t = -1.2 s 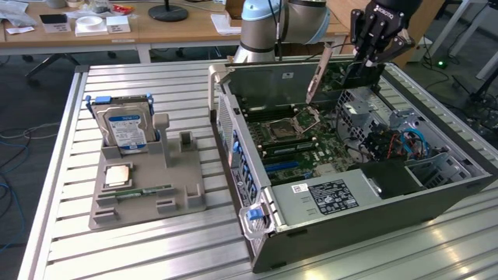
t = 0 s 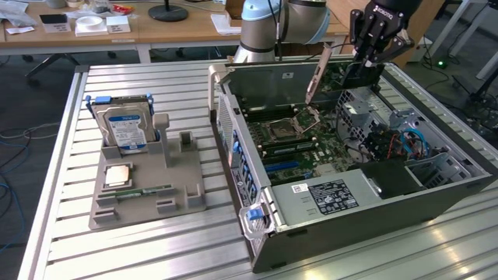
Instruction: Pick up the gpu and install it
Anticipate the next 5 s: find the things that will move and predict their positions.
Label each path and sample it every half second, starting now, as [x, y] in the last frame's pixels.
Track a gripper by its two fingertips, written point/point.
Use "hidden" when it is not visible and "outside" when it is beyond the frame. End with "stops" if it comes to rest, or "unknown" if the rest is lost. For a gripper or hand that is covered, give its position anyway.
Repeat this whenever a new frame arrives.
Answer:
graphics card with metal bracket: [344, 72] [343, 72] [342, 72] [341, 72] [341, 72] [340, 73] [338, 75] [336, 78] [335, 79] [334, 80] [333, 83]
gripper: [355, 70]/[360, 75] [355, 70]/[360, 75] [353, 70]/[358, 75] [352, 70]/[357, 75] [352, 70]/[357, 75] [351, 71]/[356, 76] [350, 73]/[354, 78] [347, 76]/[352, 81] [347, 77]/[351, 81] [347, 77]/[351, 82] [345, 80]/[350, 85]

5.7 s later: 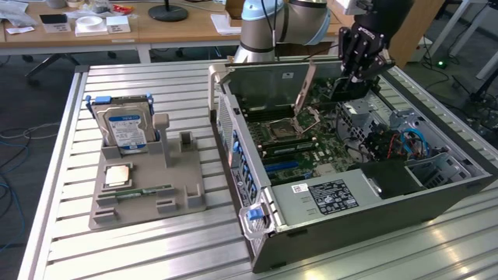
graphics card with metal bracket: [331, 86] [329, 90] [328, 92] [326, 93] [323, 95] [320, 97] [318, 98] [316, 100] [315, 103] [314, 106] [314, 109]
gripper: [343, 85]/[347, 90] [341, 89]/[345, 94] [339, 91]/[343, 96] [338, 93]/[342, 97] [334, 96]/[338, 101] [333, 96]/[337, 101] [330, 97]/[334, 102] [329, 100]/[333, 105] [328, 103]/[332, 108] [328, 106]/[332, 111] [328, 109]/[332, 115]

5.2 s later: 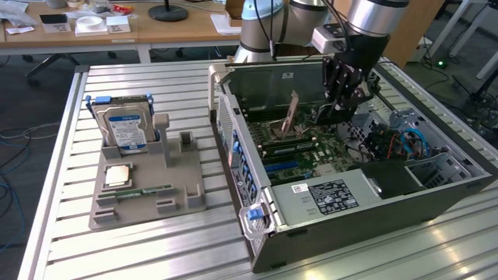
graphics card with metal bracket: [314, 110] [311, 114] [309, 117] [307, 121] [304, 123] [303, 125] [302, 127] [300, 129] stops
gripper: [328, 111]/[332, 116] [327, 115]/[330, 120] [324, 118]/[328, 123] [321, 121]/[325, 126] [319, 124]/[322, 129] [317, 127]/[321, 132] [316, 128]/[320, 133] [315, 129]/[318, 134] stops

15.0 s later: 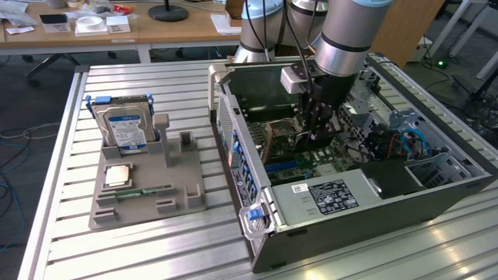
graphics card with metal bracket: [291, 138] [291, 139] [289, 139] [288, 140] [287, 141] [286, 141] [285, 142] stops
gripper: [306, 138]/[309, 143] [306, 138]/[309, 143] [304, 138]/[308, 144] [303, 139]/[306, 145] [303, 140]/[306, 146] [302, 140]/[305, 146] [301, 141]/[304, 147] [300, 143]/[303, 148] stops

